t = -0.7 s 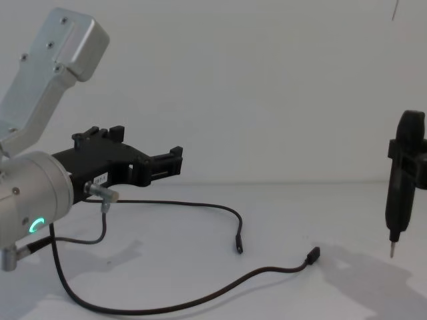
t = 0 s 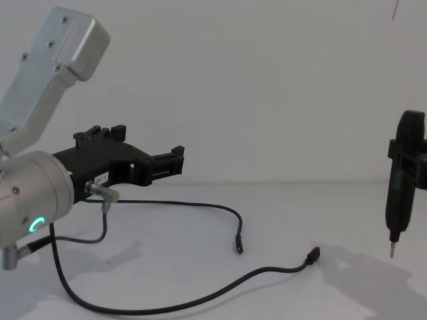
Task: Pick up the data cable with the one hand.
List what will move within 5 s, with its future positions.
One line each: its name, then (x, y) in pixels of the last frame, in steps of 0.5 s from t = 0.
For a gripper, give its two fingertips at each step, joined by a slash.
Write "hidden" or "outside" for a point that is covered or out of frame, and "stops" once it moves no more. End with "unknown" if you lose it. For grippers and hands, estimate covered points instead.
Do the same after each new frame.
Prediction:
black data cable: (164, 257) (164, 257) (164, 257) (164, 257) (164, 257) (164, 257) (164, 257) (165, 247) (167, 238) (167, 230) (168, 222)
black test pen: (403, 179) (403, 179) (403, 179) (403, 179) (403, 179) (403, 179) (403, 179) (403, 179) (403, 179) (399, 161) (394, 139)
left gripper: (179, 152)/(120, 131) (205, 169)/(149, 143) (231, 196)/(179, 163) (257, 254)/(209, 212) (270, 276)/(224, 236) (278, 272)/(246, 249) (271, 261)/(262, 255) (271, 236)/(263, 231) (271, 211)/(265, 207) (270, 188)/(264, 185) (268, 166)/(262, 163)
right gripper: (393, 149)/(410, 147) (393, 149)/(410, 147) (393, 149)/(410, 147) (393, 149)/(410, 147) (393, 149)/(410, 147) (393, 149)/(410, 147) (393, 149)/(410, 147) (393, 149)/(410, 147) (393, 149)/(410, 147) (390, 132)/(408, 130) (386, 111)/(404, 109)

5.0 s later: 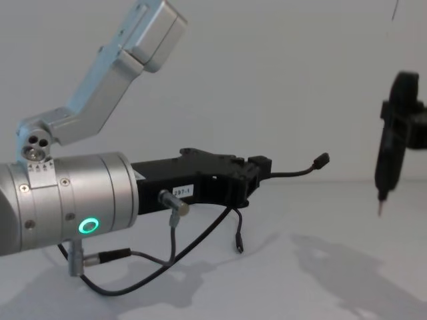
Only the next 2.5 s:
black test pen: (394, 139) (368, 100) (345, 69) stops
right gripper: (386, 111)/(404, 109) (361, 71)/(379, 69) (339, 40)/(358, 38) stops

